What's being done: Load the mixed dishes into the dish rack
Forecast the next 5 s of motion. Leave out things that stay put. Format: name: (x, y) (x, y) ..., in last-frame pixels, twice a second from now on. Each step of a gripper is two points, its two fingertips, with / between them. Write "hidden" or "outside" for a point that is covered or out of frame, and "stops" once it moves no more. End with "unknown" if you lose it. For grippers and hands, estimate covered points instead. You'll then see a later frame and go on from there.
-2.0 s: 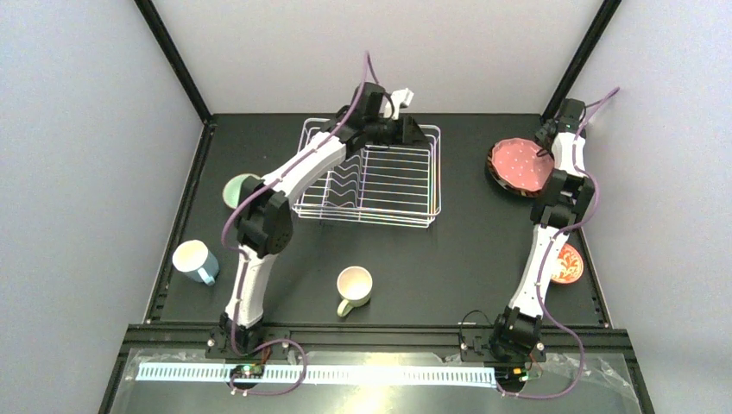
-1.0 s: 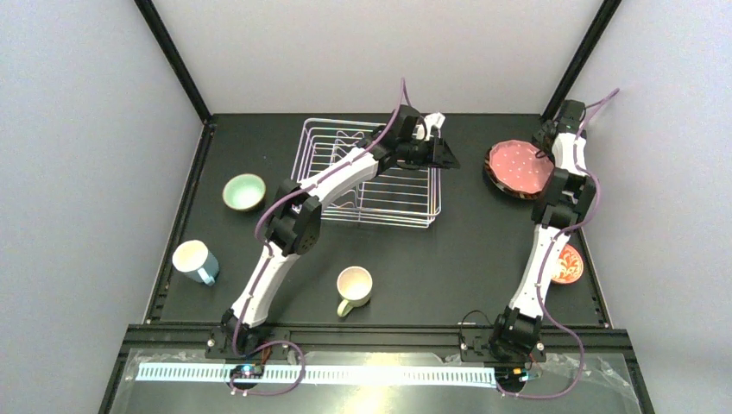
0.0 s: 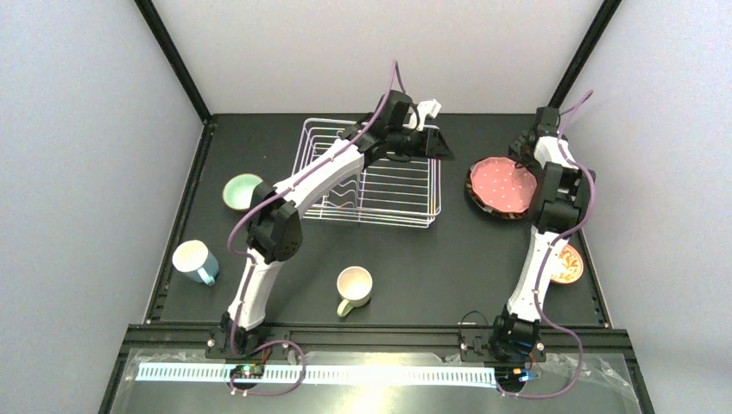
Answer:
pink polka-dot plate: (503, 185) (498, 196) (493, 206) (488, 216) (490, 214) (491, 212) (491, 211) (490, 213) (489, 214) (488, 215) (484, 222)
dark plate with striped rim: (501, 190) (499, 196) (496, 202) (494, 208) (493, 209) (491, 210) (490, 211) (490, 213) (489, 214) (488, 215) (484, 221)
left gripper: (455, 158)/(453, 154) (453, 167)/(450, 164) (450, 177)/(448, 173) (447, 186)/(445, 183) (442, 207)/(441, 203) (438, 227)/(436, 223) (434, 240)/(432, 235) stops
right gripper: (511, 154)/(518, 164) (505, 163)/(513, 173) (499, 172)/(507, 182) (493, 181)/(502, 191) (496, 179)/(505, 189) (499, 178)/(507, 187) (501, 179)/(509, 188) (503, 182)/(511, 192) (503, 183)/(511, 194) (500, 186)/(509, 196) (494, 191)/(503, 202)

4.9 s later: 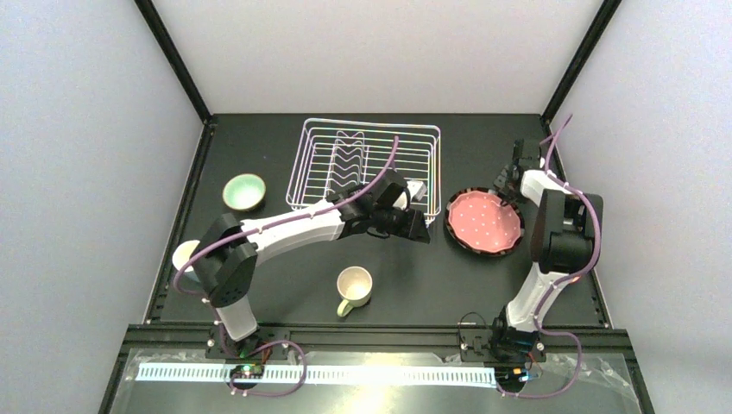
pink polka-dot plate: (484, 222) (483, 224) (483, 226) (482, 229) (481, 231) (481, 233) (480, 236) (480, 238) (479, 240) stops
dark plate with striped rim: (484, 221) (483, 223) (482, 225) (481, 227) (480, 229) (480, 231) (479, 233) (478, 235) (477, 237) stops
right gripper: (494, 191)/(503, 201) (494, 194)/(503, 204) (495, 196)/(504, 207) (495, 199)/(504, 210) (495, 201)/(504, 212) (495, 204)/(504, 215) (495, 206)/(504, 218) (496, 209)/(504, 221) (496, 212)/(504, 224) stops

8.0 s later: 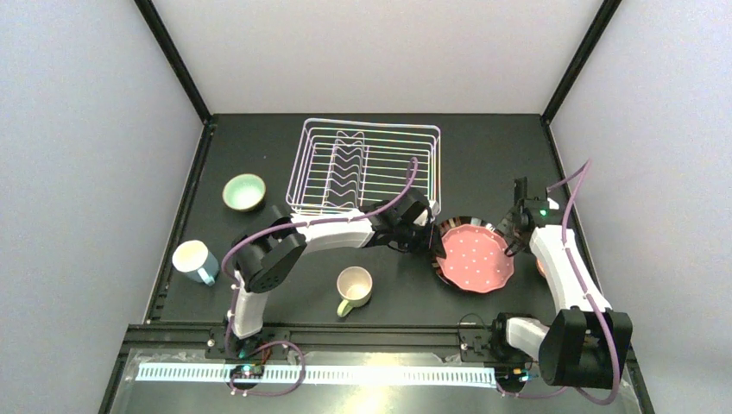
right gripper: (498, 232)/(506, 246) (496, 234)/(503, 248) (494, 237)/(501, 250) (492, 239)/(499, 251) (490, 241)/(497, 253) (488, 243)/(495, 255) (486, 246)/(493, 257) (484, 248)/(491, 259) (482, 250)/(488, 261) (480, 252)/(486, 263) (478, 255)/(484, 264)

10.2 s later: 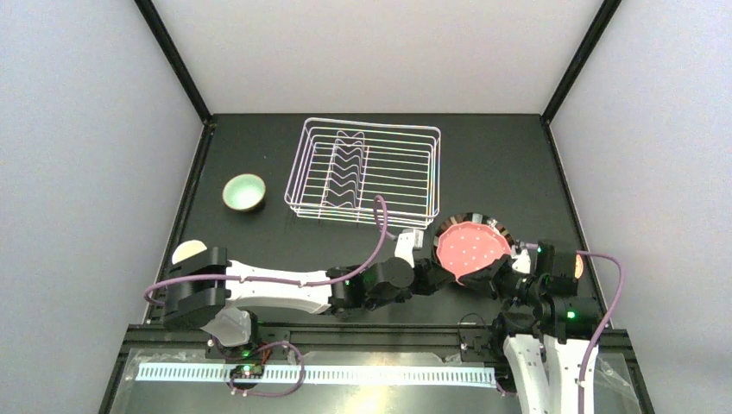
left gripper: (455, 278)/(453, 274) (451, 281)/(449, 277) (444, 273)/(441, 269) (432, 265)/(429, 262) (419, 269)/(417, 265) (413, 272)/(410, 268) (412, 268)/(409, 265) (411, 266)/(409, 262) stops
right gripper: (459, 278)/(462, 284) (464, 272)/(468, 278) (471, 264)/(475, 269) (485, 250)/(486, 255) (498, 239)/(498, 248) (501, 242)/(503, 255) (505, 244)/(507, 259) (501, 247)/(503, 263) (498, 250)/(499, 266) stops

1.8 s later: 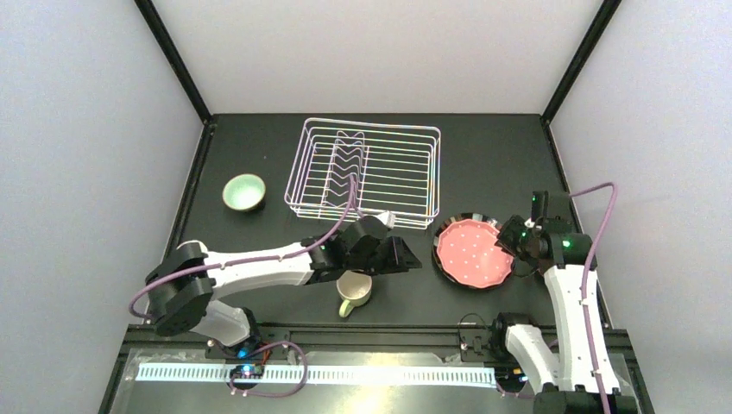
pink polka-dot plate: (474, 253) (474, 253) (474, 253) (474, 253) (474, 253) (472, 251) (468, 247) (467, 246) stops
left gripper: (422, 266)/(420, 263) (414, 272)/(412, 268) (412, 270)/(410, 266) (411, 267)/(409, 263) (412, 266)/(409, 262) (413, 264)/(410, 259) (414, 262)/(412, 258) (409, 263)/(407, 259) (403, 265)/(400, 260) (403, 263)/(401, 258) (418, 265)/(416, 260)
right gripper: (496, 238)/(495, 245) (499, 241)/(501, 252) (504, 243)/(507, 258) (503, 245)/(504, 261) (499, 249)/(500, 265) (496, 251)/(495, 267) (493, 253)/(495, 269) (493, 253)/(495, 269) (494, 253)/(495, 269) (494, 252)/(494, 268) (493, 251)/(490, 265)

